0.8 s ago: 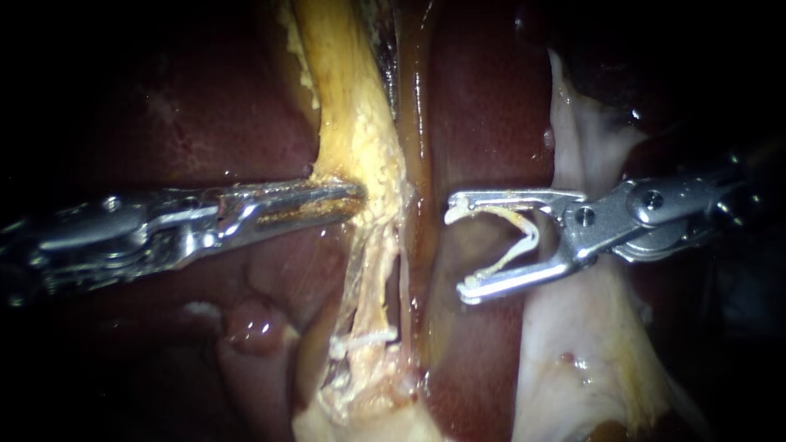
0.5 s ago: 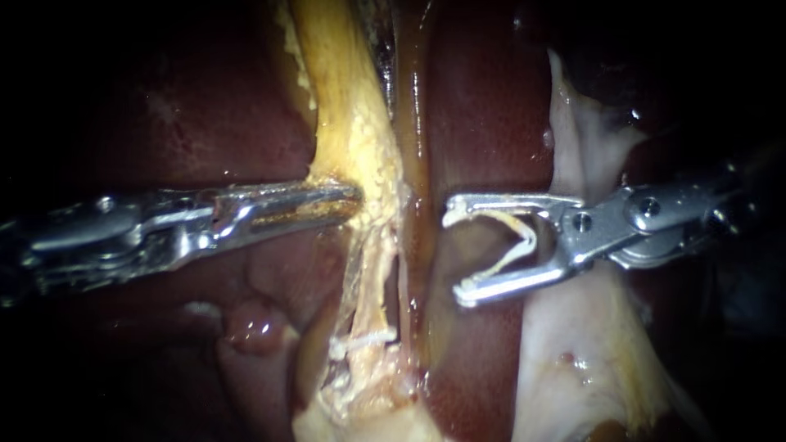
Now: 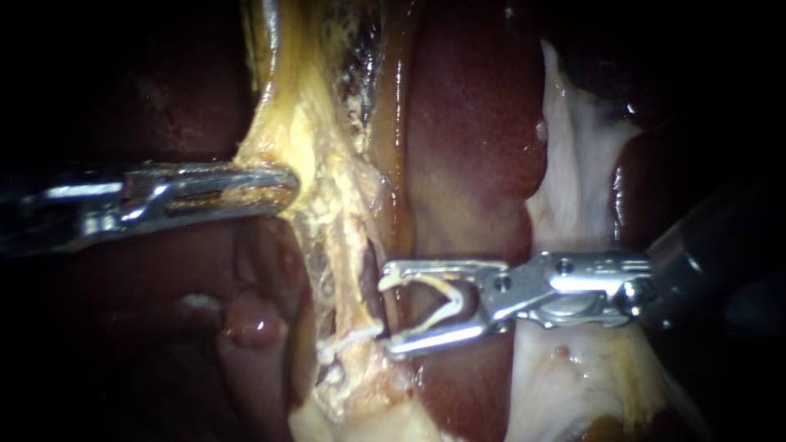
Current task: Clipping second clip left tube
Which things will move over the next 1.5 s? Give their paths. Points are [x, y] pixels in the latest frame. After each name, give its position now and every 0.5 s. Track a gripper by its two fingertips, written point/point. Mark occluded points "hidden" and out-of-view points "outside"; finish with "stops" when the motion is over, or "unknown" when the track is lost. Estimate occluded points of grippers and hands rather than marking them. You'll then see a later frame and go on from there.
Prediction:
white surgical clip: [422, 306] [386, 313] [352, 339] [339, 355]
left gripper: [298, 178]/[293, 198] [286, 188]/[281, 207] stops
right gripper: [383, 269]/[388, 350] [351, 280]/[351, 354] [324, 308]/[314, 387] [310, 330]/[302, 401]

